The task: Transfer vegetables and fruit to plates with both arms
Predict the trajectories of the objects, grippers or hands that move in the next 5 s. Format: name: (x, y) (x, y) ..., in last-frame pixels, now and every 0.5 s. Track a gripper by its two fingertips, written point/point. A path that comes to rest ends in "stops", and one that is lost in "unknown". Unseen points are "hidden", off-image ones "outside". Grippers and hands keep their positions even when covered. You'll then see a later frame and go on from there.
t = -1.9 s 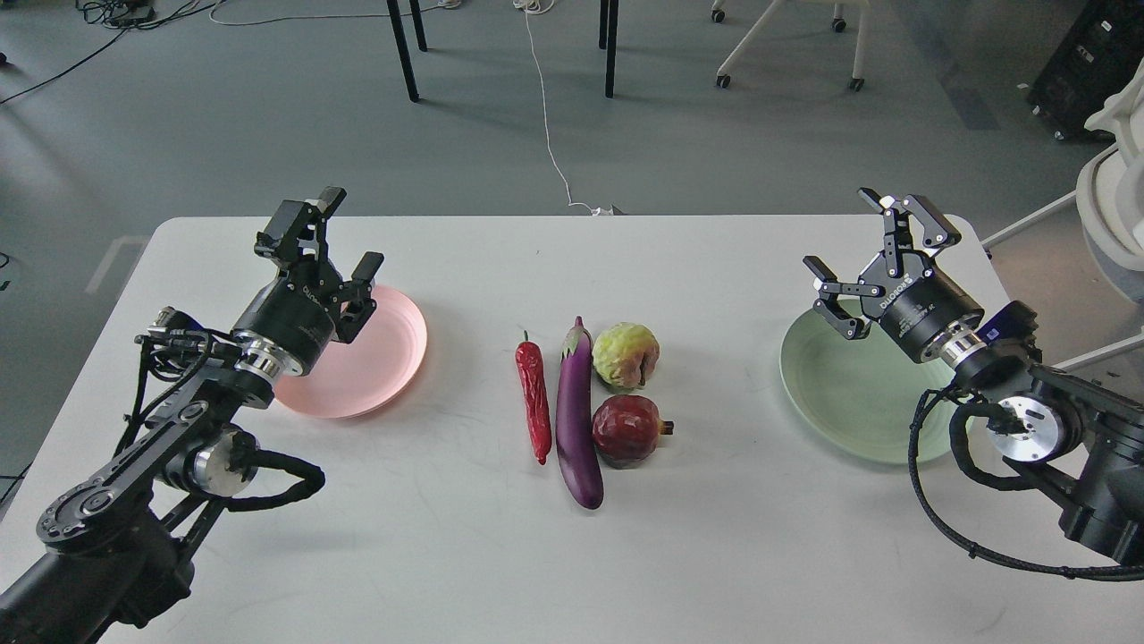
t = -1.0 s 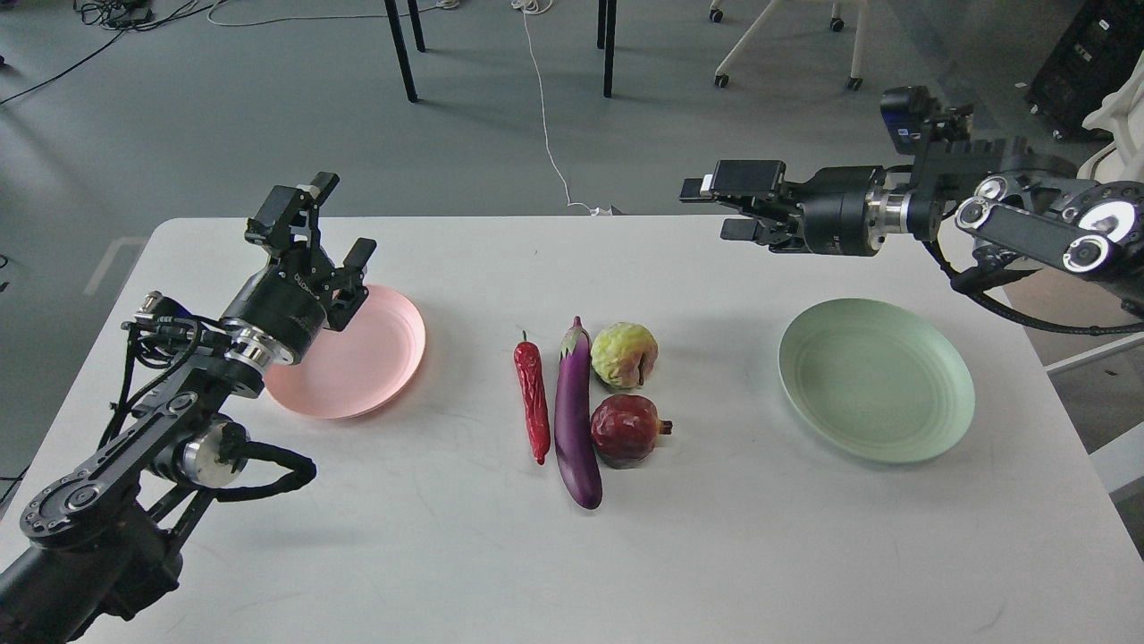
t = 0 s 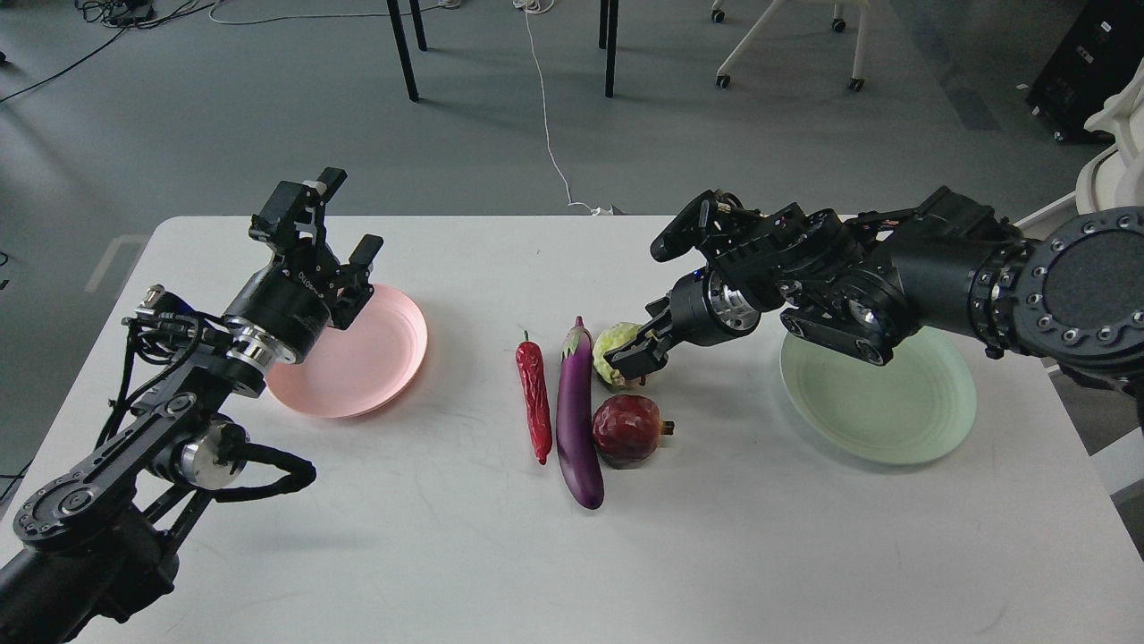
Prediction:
yellow-green fruit: (624, 356) (641, 328) (730, 297) (869, 330) (881, 361) (883, 371) stops
dark red pomegranate: (627, 428) (627, 428) (627, 428) (627, 428) (627, 428) (627, 428) (627, 428) (627, 428) (627, 428) (627, 425) (660, 398)
robot's right gripper: (610, 363)/(649, 322) (619, 357)/(633, 342) (715, 268)/(731, 253) (873, 345)/(892, 333) (876, 371)/(924, 341) (818, 297)/(867, 263) (626, 344)/(668, 299) (611, 447)/(641, 388) (609, 440)/(635, 378) (625, 437)/(644, 395) (624, 429)/(634, 407)

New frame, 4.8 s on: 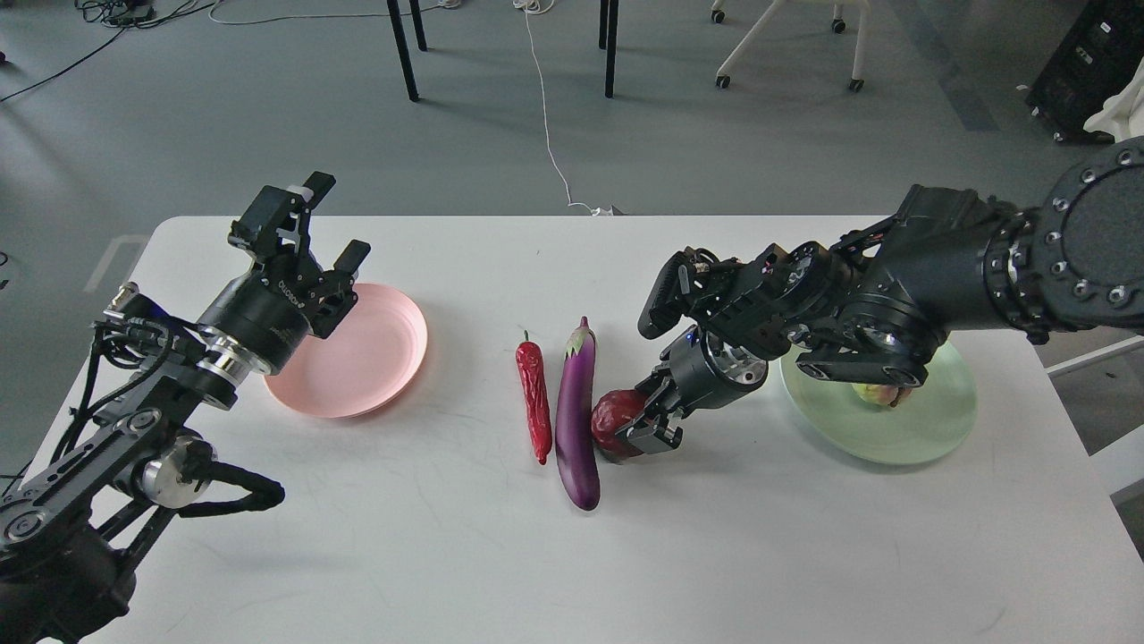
dark red pomegranate: (626, 424) (719, 352) (808, 286) (839, 309) (856, 322) stops
robot's left gripper: (323, 175)/(362, 238) (326, 177)/(364, 240) (343, 180)/(380, 242) (343, 180)/(381, 243) (343, 181)/(381, 243) (339, 180)/(376, 243) (361, 182)/(389, 243) (564, 295)/(521, 291) (634, 351)/(583, 323) (629, 382)/(579, 348) (631, 388)/(581, 354)
robot's right gripper: (627, 432)/(637, 410) (679, 327)/(691, 304) (806, 296)/(824, 277) (848, 320)/(869, 299) (857, 345)/(900, 304) (799, 241)/(852, 206) (773, 151)/(771, 214) (839, 138)/(806, 208) (920, 137)/(865, 203) (936, 149)/(878, 213) (934, 157)/(876, 221)

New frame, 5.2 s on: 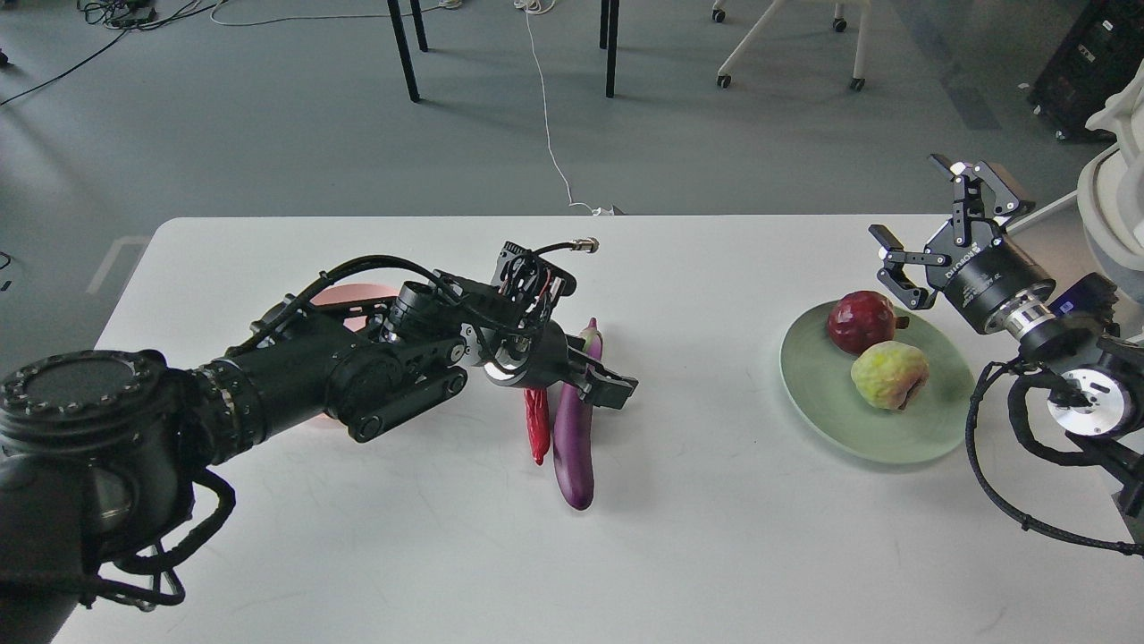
purple eggplant: (574, 417) (563, 413) (570, 424) (561, 417) (532, 331) (414, 318) (353, 336) (294, 353) stops
robot's left gripper: (631, 386)/(580, 352) (623, 382)/(573, 349) (620, 390)/(572, 358) (596, 385)/(591, 382) (617, 282)/(610, 281) (370, 310)/(361, 307) (349, 308)/(301, 299) (396, 266)/(347, 252) (571, 382)/(538, 335) (548, 409)/(524, 352) (528, 417)/(521, 401)

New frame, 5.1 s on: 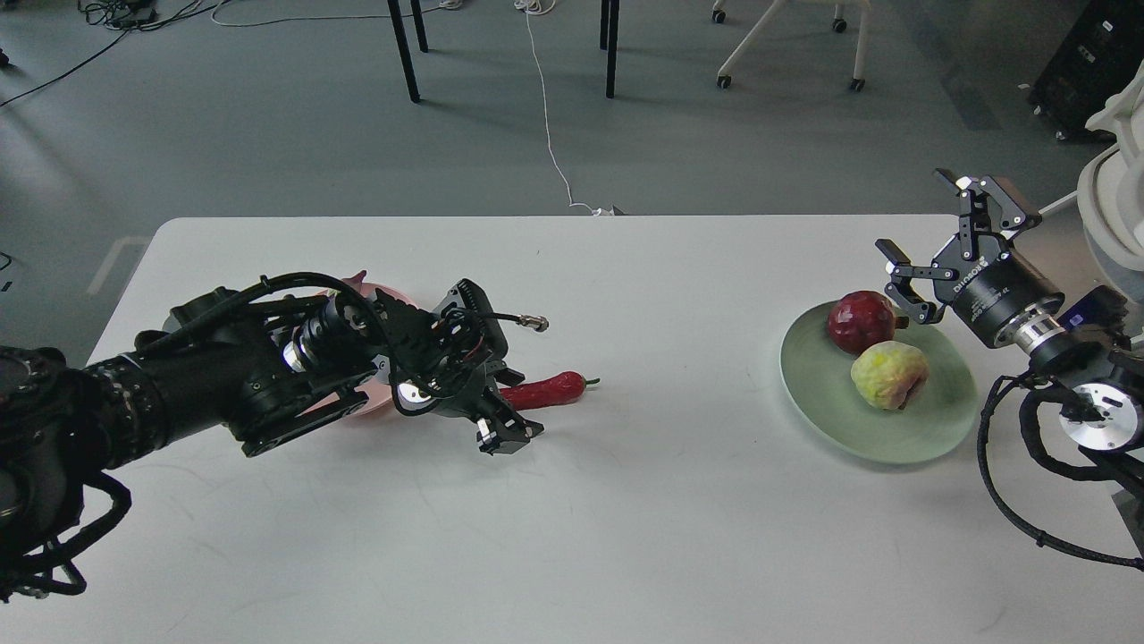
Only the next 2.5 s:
red chili pepper: (518, 394) (532, 368) (479, 313) (392, 356) (372, 365) (372, 365)
robot's left gripper: (526, 412)/(523, 406) (550, 387)/(548, 383) (458, 290)/(452, 286) (396, 350)/(351, 324) (440, 101)/(406, 132) (325, 119)/(375, 181)
robot's right gripper: (938, 172)/(882, 236) (939, 173)/(883, 237) (935, 173)/(879, 237) (935, 174)/(879, 238) (927, 145)/(869, 210) (886, 144)/(828, 210)

